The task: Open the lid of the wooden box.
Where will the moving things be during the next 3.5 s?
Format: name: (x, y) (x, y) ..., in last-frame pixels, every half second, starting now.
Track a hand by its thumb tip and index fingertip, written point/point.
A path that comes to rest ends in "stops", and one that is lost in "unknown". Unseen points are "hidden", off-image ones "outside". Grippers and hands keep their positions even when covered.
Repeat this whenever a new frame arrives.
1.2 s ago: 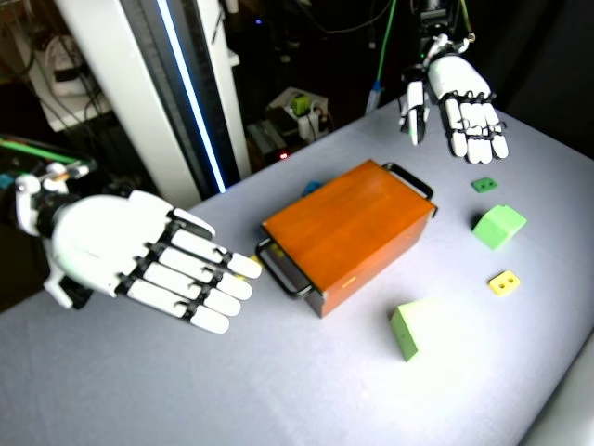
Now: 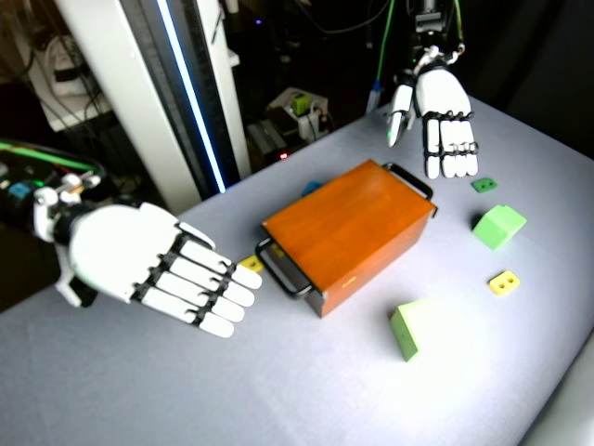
wooden box lid with black handles: (348, 226) (348, 226) (348, 226) (348, 225) (348, 225) (363, 229) (387, 237) (411, 245)
left robot hand: (213, 247)/(258, 282) (216, 250)/(260, 286) (220, 256)/(264, 292) (225, 254)/(268, 290) (231, 250)/(273, 286) (236, 249)/(279, 284) (241, 249)/(286, 284) (246, 250)/(293, 283)
right robot hand: (391, 144)/(432, 176) (386, 146)/(424, 180) (381, 151)/(417, 182) (377, 152)/(414, 184) (374, 154)/(412, 186) (382, 155)/(422, 184) (396, 155)/(440, 178) (410, 156)/(458, 173)

